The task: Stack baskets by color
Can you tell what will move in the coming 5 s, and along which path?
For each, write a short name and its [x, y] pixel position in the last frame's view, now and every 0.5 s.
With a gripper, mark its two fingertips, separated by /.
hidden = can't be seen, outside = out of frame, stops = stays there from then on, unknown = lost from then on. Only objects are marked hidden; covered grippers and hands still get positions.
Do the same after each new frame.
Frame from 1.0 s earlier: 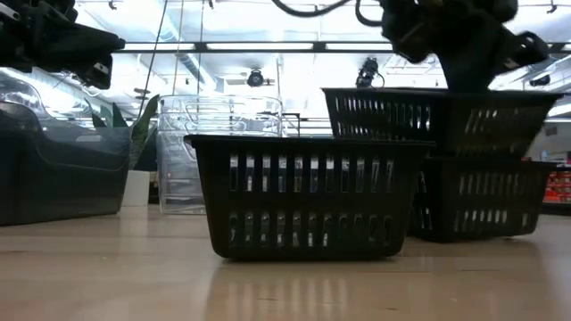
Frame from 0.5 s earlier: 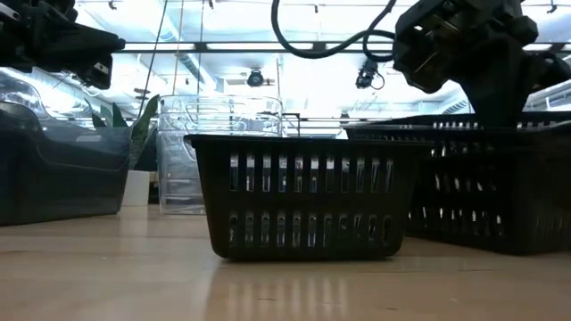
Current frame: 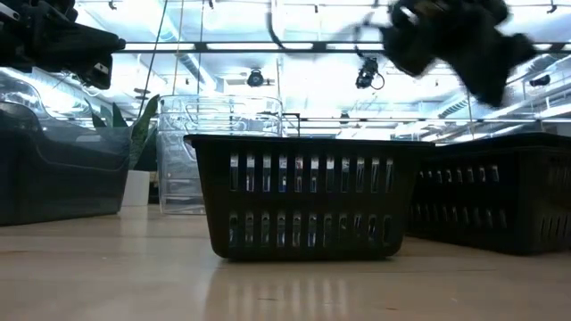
black slotted basket: [475, 190] [475, 190] [475, 190] [475, 190] [475, 190] [475, 190] [484, 191] stops
black slotted basket: [475, 194] [475, 194] [475, 194] [475, 194] [475, 194] [475, 194] [484, 197] stops
black slotted basket: [308, 196] [308, 196] [303, 196] [265, 198] [337, 75] [446, 37] [477, 143] [486, 179] stops
robot's right gripper: [479, 105]/[497, 112] [309, 114]/[320, 126] [282, 165]/[287, 165] [296, 190]/[296, 189] [293, 69]/[293, 70] [387, 48]/[386, 49] [410, 121]/[409, 121] [416, 133]/[403, 135] [382, 73]/[375, 76] [403, 58]/[399, 67] [425, 53]/[422, 63]

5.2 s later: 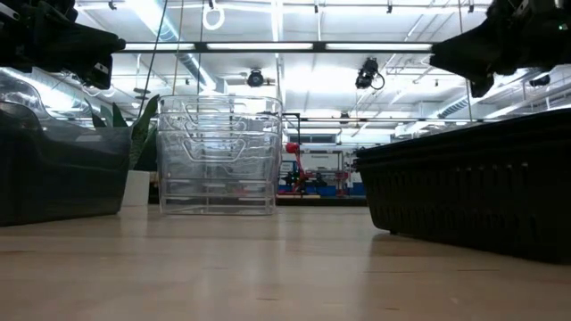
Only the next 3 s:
robot's right gripper: [429, 51]/[427, 61] [439, 40]/[438, 48] stops

